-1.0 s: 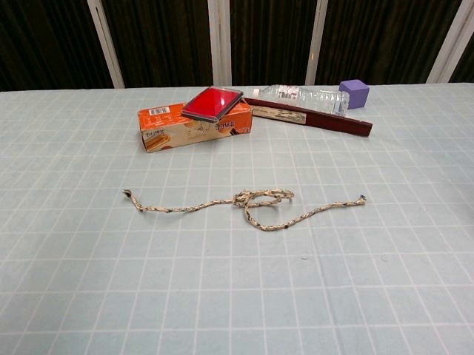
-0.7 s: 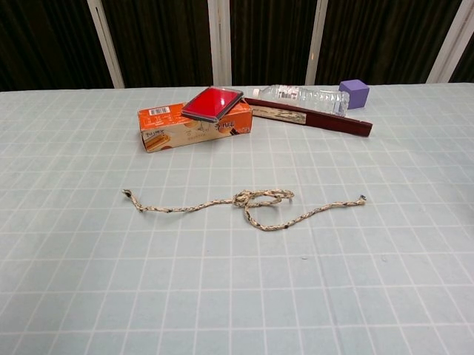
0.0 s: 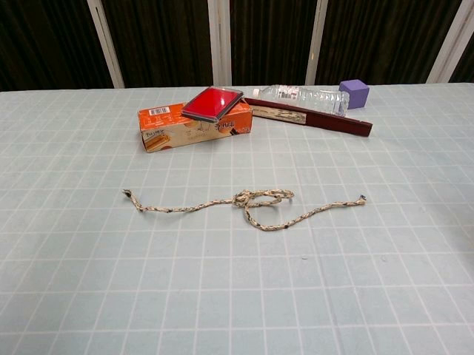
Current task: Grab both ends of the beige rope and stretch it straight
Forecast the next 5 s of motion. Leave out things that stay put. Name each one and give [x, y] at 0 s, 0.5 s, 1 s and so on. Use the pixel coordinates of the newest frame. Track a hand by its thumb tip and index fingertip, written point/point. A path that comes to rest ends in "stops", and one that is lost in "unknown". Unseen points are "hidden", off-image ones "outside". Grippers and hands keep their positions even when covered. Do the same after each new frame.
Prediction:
beige braided rope: [247, 205] [247, 205] [247, 205] [247, 205] [247, 205] [247, 205] [248, 205] [254, 204] [261, 203] stops
left robot hand: outside outside outside outside outside outside outside outside outside [109, 199]/[123, 179] [129, 208]/[140, 192]
right robot hand: outside [411, 189]/[390, 154] [367, 199]/[350, 169] [358, 209]/[344, 183] [349, 209]/[344, 197] [341, 209]/[337, 200] [339, 208]/[337, 203] [351, 200]/[349, 196] [367, 190]/[365, 186] [365, 192]/[364, 188] [363, 194]/[362, 190]

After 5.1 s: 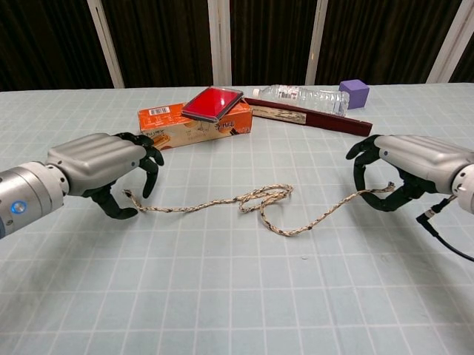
beige braided rope: [260, 204] [260, 204] [261, 204] [261, 204] [259, 203] [260, 197] [259, 196] [264, 198] [264, 194] [260, 207] [257, 211]
left robot hand: [136, 212]/[145, 197] [148, 216]/[155, 204] [149, 213]/[152, 206] [147, 209]/[149, 205] [141, 203]/[144, 198] [122, 187]/[124, 183] [75, 178]/[77, 174] [43, 178]/[44, 174] [25, 192]/[27, 186] [25, 205]/[27, 200] [19, 220]/[30, 205]
right robot hand: [363, 195]/[361, 190] [363, 195]/[362, 190] [365, 196]/[364, 192] [364, 197]/[363, 193] [366, 197]/[364, 193] [385, 185]/[383, 180] [428, 175]/[426, 171] [473, 171]/[473, 166] [473, 180]/[473, 175] [473, 187]/[473, 182] [473, 195]/[466, 176]

